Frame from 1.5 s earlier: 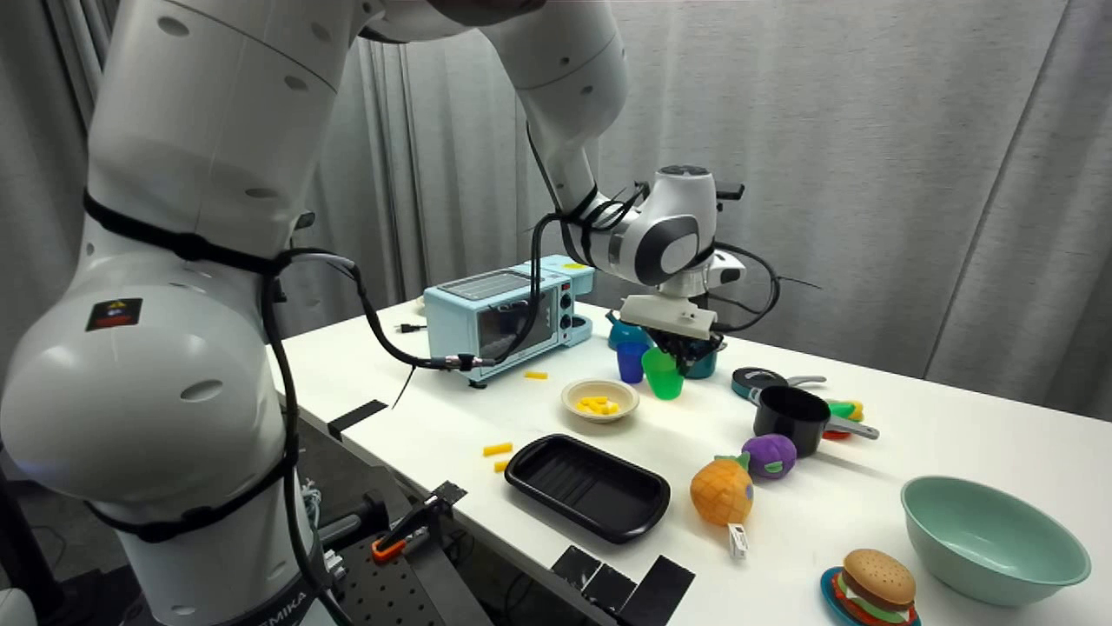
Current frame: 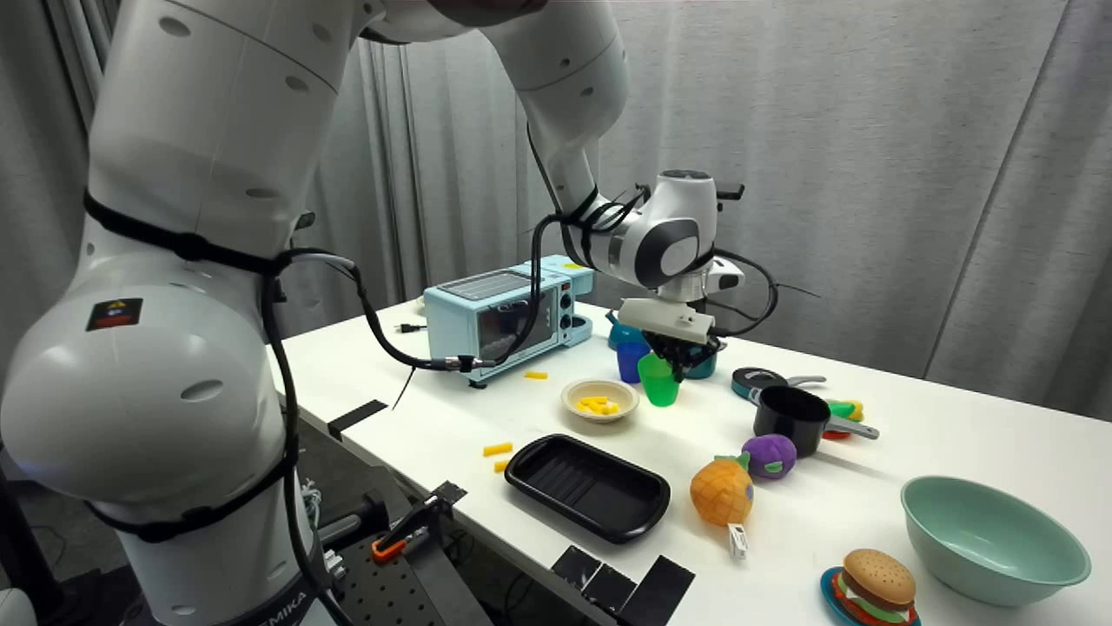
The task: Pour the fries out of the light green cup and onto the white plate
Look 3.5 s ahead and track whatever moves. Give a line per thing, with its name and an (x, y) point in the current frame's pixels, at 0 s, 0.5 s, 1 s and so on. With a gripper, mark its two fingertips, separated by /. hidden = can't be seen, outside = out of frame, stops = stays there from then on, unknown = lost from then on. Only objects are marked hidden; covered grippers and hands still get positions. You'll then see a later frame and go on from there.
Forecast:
light green cup: (659, 379) (658, 385) (653, 395) (642, 409) (628, 421) stops
gripper: (679, 379)/(678, 378) (679, 383)/(678, 383) (678, 392)/(676, 391) (647, 412)/(646, 411) (639, 421)/(637, 421) (646, 430)/(623, 421) (654, 409)/(611, 396) (644, 354)/(599, 344)

